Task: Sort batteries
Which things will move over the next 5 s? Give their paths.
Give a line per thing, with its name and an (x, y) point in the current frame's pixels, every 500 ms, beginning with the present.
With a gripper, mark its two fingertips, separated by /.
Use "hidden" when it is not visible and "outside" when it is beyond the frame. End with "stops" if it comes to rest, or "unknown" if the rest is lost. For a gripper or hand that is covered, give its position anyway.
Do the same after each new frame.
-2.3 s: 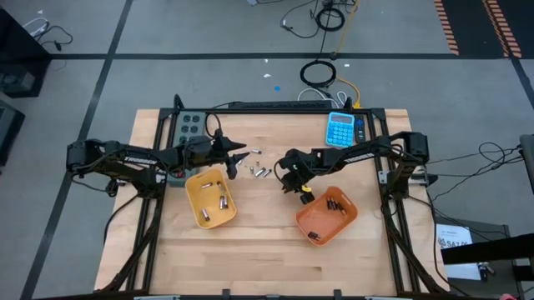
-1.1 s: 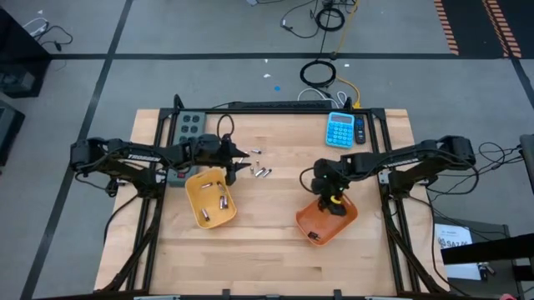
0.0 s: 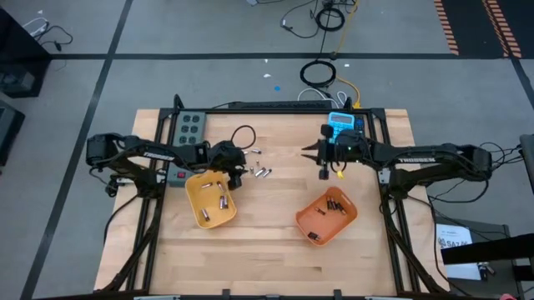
silver battery: (252, 170) (252, 170) hidden hidden hidden hidden (218, 195) stops
robot's left gripper: (247, 164)/(248, 171) (252, 166)/(253, 173) (255, 169)/(255, 171) (247, 169)/(247, 171) (218, 192)/(220, 197) (239, 171)/(241, 178) (251, 159)/(253, 168) (257, 159)/(259, 169) (260, 162)/(261, 164) (256, 149)/(256, 151) (217, 193)/(217, 194)

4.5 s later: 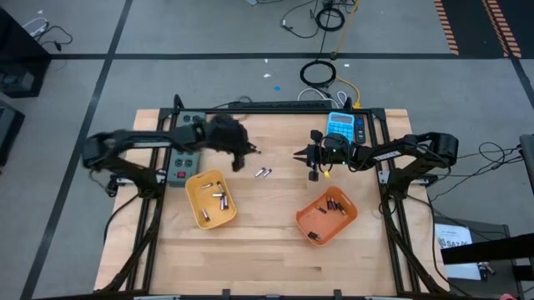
robot's left gripper: (256, 149)/(256, 151) (217, 193)/(217, 194) (209, 198)/(210, 199) (212, 194)/(215, 199) (234, 157)/(237, 163) (241, 147)/(243, 152) (258, 128)/(260, 134) (260, 119)/(263, 125) (260, 133)/(263, 139) (260, 142)/(261, 149) (259, 139)/(261, 148)
robot's right gripper: (293, 157)/(293, 154) (293, 156)/(294, 153) (293, 156)/(293, 153) (293, 156)/(293, 153) (293, 155)/(293, 153) (293, 155)/(293, 153) (295, 127)/(296, 125) (290, 129)/(291, 127) (283, 139)/(284, 136) (280, 156)/(281, 153) (284, 155)/(285, 151)

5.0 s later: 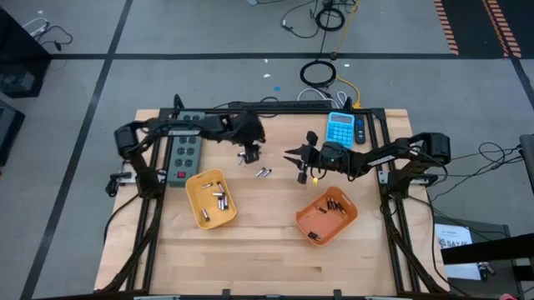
robot's left gripper: (258, 138)/(260, 148) (258, 147)/(258, 155) (257, 146)/(258, 153) (257, 149)/(258, 156) (258, 149)/(258, 156) (257, 156)/(257, 156) (256, 156)/(256, 156) (225, 196)/(225, 196) (214, 191)/(215, 191) stops
robot's right gripper: (284, 155)/(285, 151) (287, 151)/(288, 148) (291, 157)/(292, 153) (291, 157)/(292, 153) (291, 156)/(292, 152) (292, 156)/(293, 152) (292, 156)/(293, 152) (291, 165)/(291, 161) stops

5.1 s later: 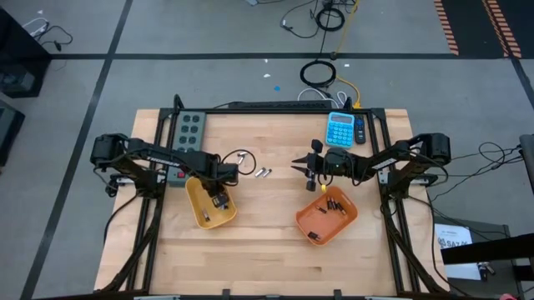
robot's left gripper: (215, 187)/(217, 191) (229, 182)/(231, 187) (247, 158)/(249, 162) (262, 165)/(265, 174) (257, 169)/(260, 178) (256, 171)/(257, 173) (252, 165)/(253, 166) (223, 191)/(224, 193) (204, 199)/(205, 200) (205, 198)/(207, 202) (220, 187)/(224, 193)

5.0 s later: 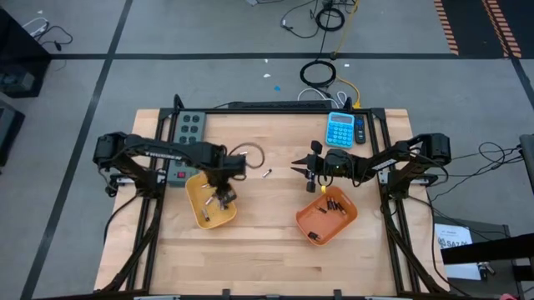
silver battery: (243, 153) hidden hidden hidden hidden hidden hidden hidden hidden (207, 193) (207, 193)
silver battery: (267, 173) (267, 173) (267, 173) (267, 173) (267, 173) (269, 174) (273, 177) (278, 181) (285, 186) (291, 191) (300, 196)
robot's left gripper: (220, 187)/(224, 193) (235, 150)/(238, 156) (237, 151)/(239, 157) (242, 151)/(244, 157) (244, 154)/(244, 155) (236, 184)/(236, 184) (212, 194)/(213, 198) (236, 184)/(238, 189) (259, 172)/(260, 178) (267, 171)/(269, 179) (272, 173)/(274, 180)
robot's right gripper: (291, 167)/(291, 163) (291, 167)/(291, 163) (291, 167)/(291, 163) (291, 167)/(292, 163) (291, 168)/(291, 164) (292, 167)/(293, 163) (289, 173)/(290, 169) (289, 175)/(290, 171) (289, 180)/(289, 176) (296, 187)/(294, 180) (301, 186)/(299, 178)

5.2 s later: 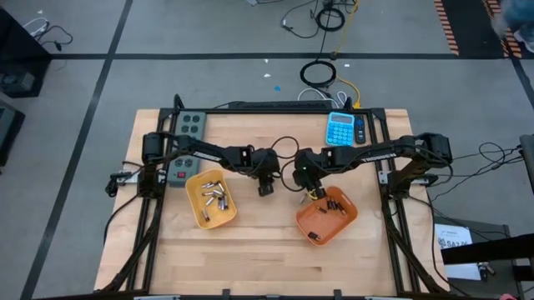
yellow tray: (210, 198) (210, 198) (210, 198) (210, 198) (210, 198) (210, 198) (210, 198) (217, 196) (225, 194) stops
orange tray: (326, 216) (326, 216) (326, 216) (326, 216) (326, 216) (326, 216) (326, 216) (326, 216) (336, 225) (342, 231) (342, 231)
black and copper battery: (320, 210) (320, 210) (320, 210) (320, 210) (320, 210) (320, 210) (320, 210) hidden hidden hidden (330, 248)
silver battery: (210, 200) (210, 200) (210, 200) (210, 200) (210, 200) hidden hidden (217, 196) (220, 194) hidden hidden
robot's left gripper: (271, 173)/(272, 180) (255, 158)/(256, 161) (229, 150)/(233, 157) (219, 153)/(224, 161) (226, 160)/(226, 161) (248, 162)/(248, 162) (210, 190)/(211, 196) (226, 181)/(228, 188) (241, 182)/(242, 189) (244, 179)/(245, 187) (238, 185)/(239, 193)
robot's right gripper: (301, 184)/(298, 176) (303, 185)/(300, 177) (300, 188)/(297, 181) (299, 188)/(296, 181) (299, 188)/(296, 181) (299, 187)/(296, 180) (300, 190)/(298, 182) (306, 196)/(303, 190) (317, 218)/(315, 213) (310, 207)/(309, 201) (315, 207)/(312, 200)

